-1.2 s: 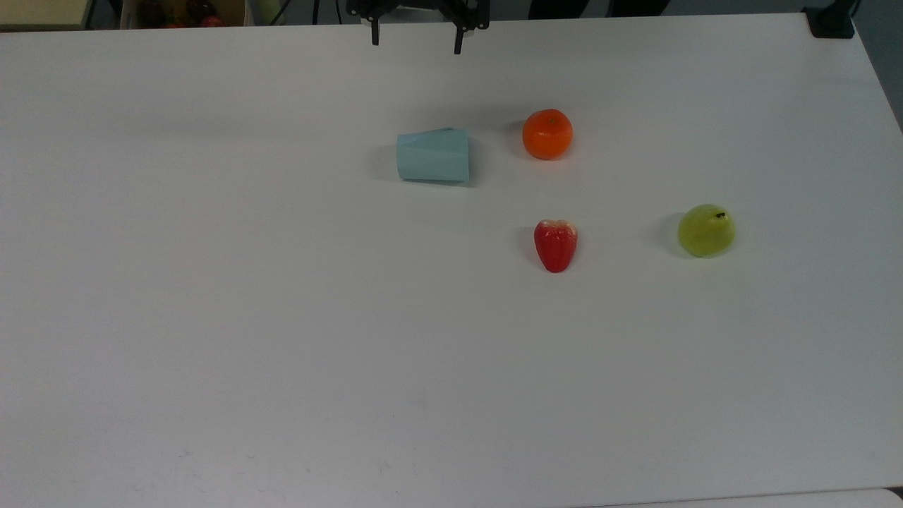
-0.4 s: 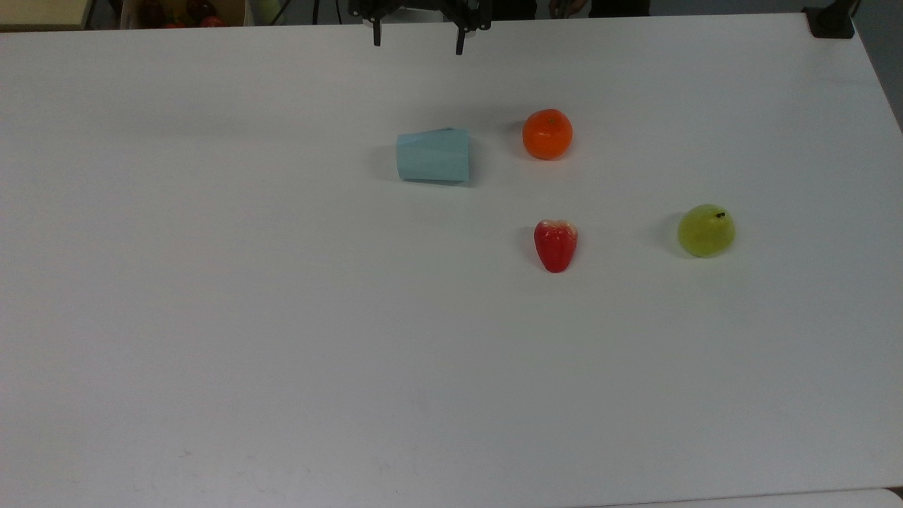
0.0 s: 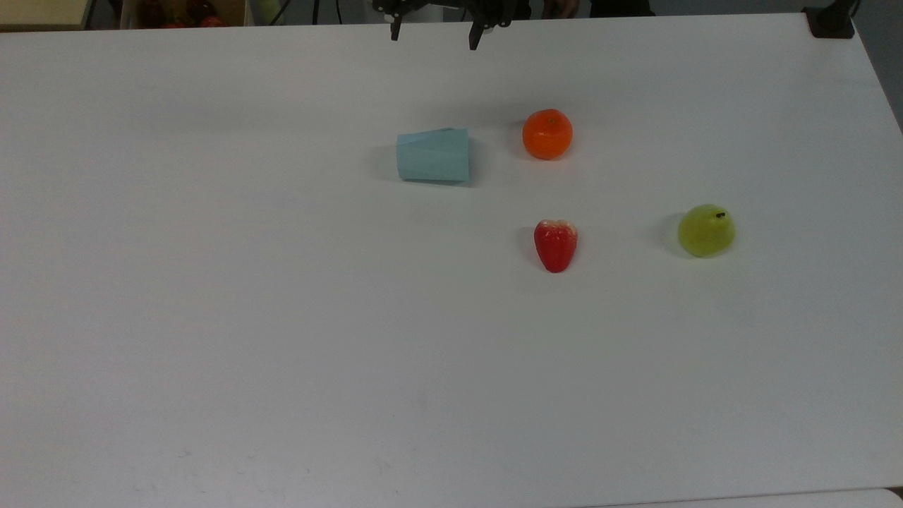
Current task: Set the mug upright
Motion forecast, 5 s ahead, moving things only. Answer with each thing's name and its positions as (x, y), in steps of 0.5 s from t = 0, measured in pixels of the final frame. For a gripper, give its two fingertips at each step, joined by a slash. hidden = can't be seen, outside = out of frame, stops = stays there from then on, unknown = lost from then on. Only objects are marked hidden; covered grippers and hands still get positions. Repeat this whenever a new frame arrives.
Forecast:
light blue hexagonal mug: (435, 155) (435, 155) (435, 155) (435, 155) (435, 155) (436, 149) (445, 145) (457, 146) (474, 173) (454, 181) (451, 186)
gripper: (397, 37)/(468, 44) (423, 41)/(482, 57) (440, 74)/(485, 101) (446, 109)/(482, 138) (428, 130)/(456, 157) (421, 136)/(430, 145) (413, 131)/(417, 134) (435, 138)/(440, 141) (446, 176)/(452, 176) (428, 194)/(434, 193) (417, 203)/(443, 197)

